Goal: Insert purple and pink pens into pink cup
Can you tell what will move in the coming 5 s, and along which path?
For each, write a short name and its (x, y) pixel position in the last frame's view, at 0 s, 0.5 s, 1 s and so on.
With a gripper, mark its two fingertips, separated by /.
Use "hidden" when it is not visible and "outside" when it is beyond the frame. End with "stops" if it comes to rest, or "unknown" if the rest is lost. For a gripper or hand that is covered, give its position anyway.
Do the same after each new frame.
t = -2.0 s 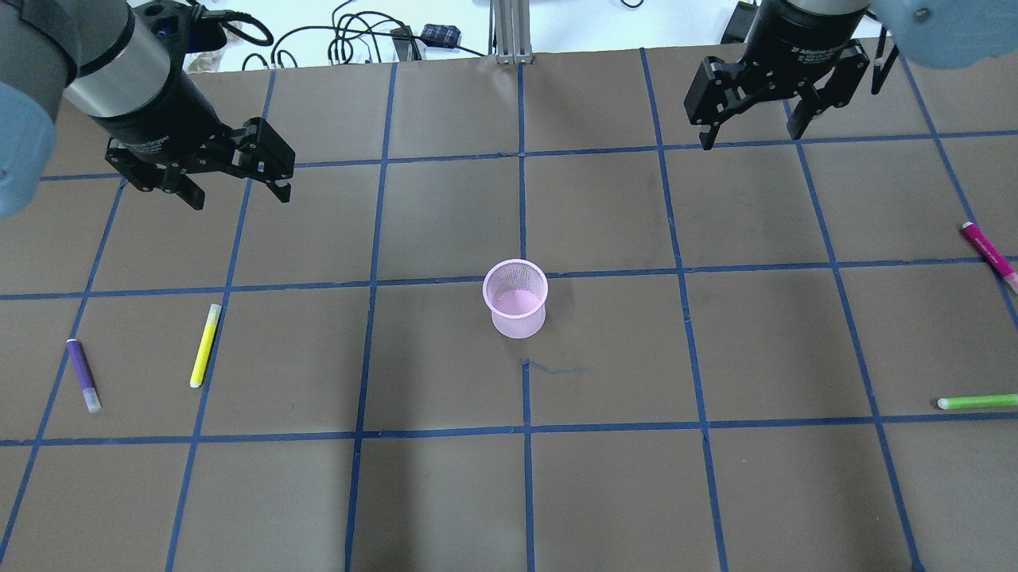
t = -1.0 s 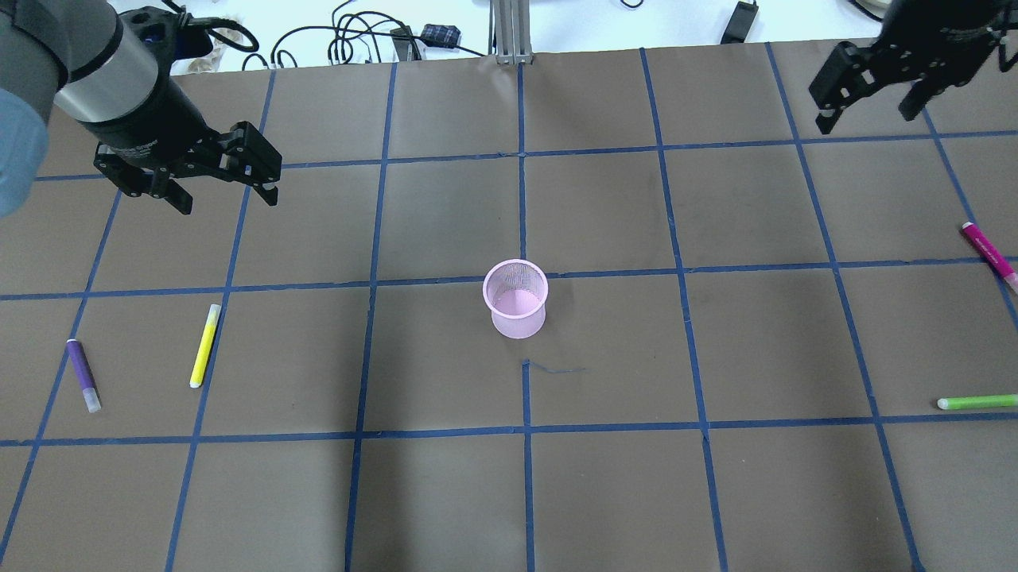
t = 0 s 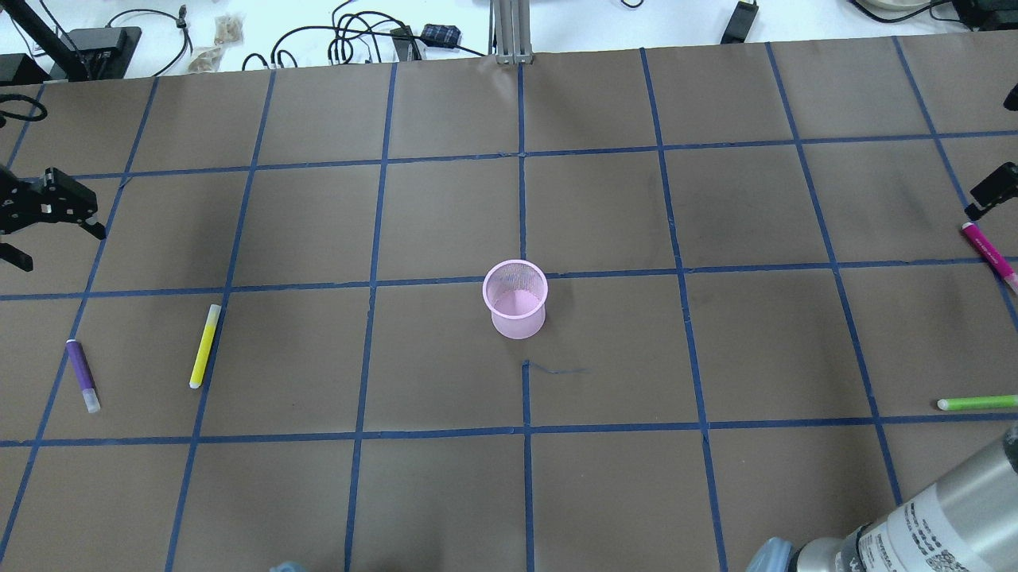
pink pen: (991, 257) (991, 257) (990, 258) (990, 259) (940, 228) (871, 186) (684, 151) (535, 198) (513, 249) (517, 286) (519, 301)
purple pen: (83, 375) (83, 375) (83, 375) (83, 375) (83, 375) (83, 375) (92, 369) (92, 369) (68, 324) (95, 247) (171, 199)
robot's left gripper: (25, 264)/(94, 234) (4, 306)/(65, 275) (9, 341)/(67, 309) (31, 352)/(85, 321) (50, 352)/(89, 330) (53, 350)/(83, 332) (68, 346)/(79, 340) (70, 347)/(79, 342) (41, 294)/(51, 289) (66, 205)/(78, 202) (148, 155)/(159, 151)
robot's right gripper: (970, 214)/outside (958, 249)/(1000, 229) (960, 250)/(996, 230) (962, 249)/(982, 238) (973, 232)/(981, 228) (870, 173)/(879, 168) (664, 134)/(673, 128) (507, 178)/(518, 172) (481, 212)/(492, 206) (487, 236)/(498, 229) (480, 238)/(525, 213)

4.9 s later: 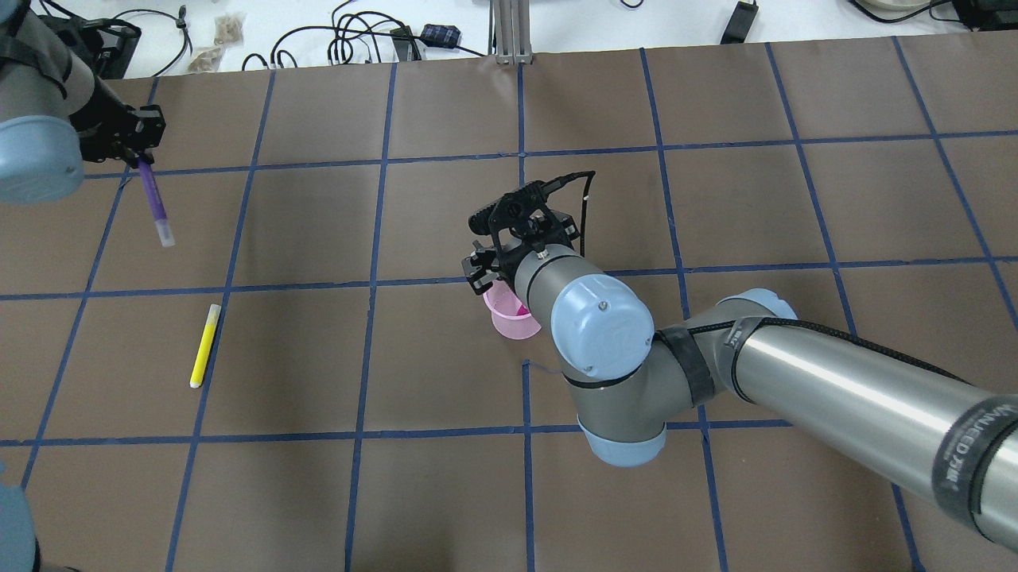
purple pen: (154, 202) (244, 184) (345, 173) (429, 188) (482, 218) hidden hidden hidden hidden (514, 284) (514, 284)
robot's left gripper: (130, 160)/(142, 157) (215, 142)/(226, 138) (314, 131)/(324, 126) (397, 144)/(406, 138) (457, 178)/(466, 172) (467, 198)/(477, 192) (475, 215)/(484, 209) (482, 224)/(491, 219) (477, 231)/(510, 212) (431, 188)/(495, 173) (312, 172)/(383, 167)
robot's right gripper: (479, 243)/(519, 221) (535, 151)/(593, 118) (686, 64)/(756, 39) (773, 55)/(853, 37) (757, 92)/(841, 83) (708, 123)/(791, 116) (711, 116)/(797, 114) stops

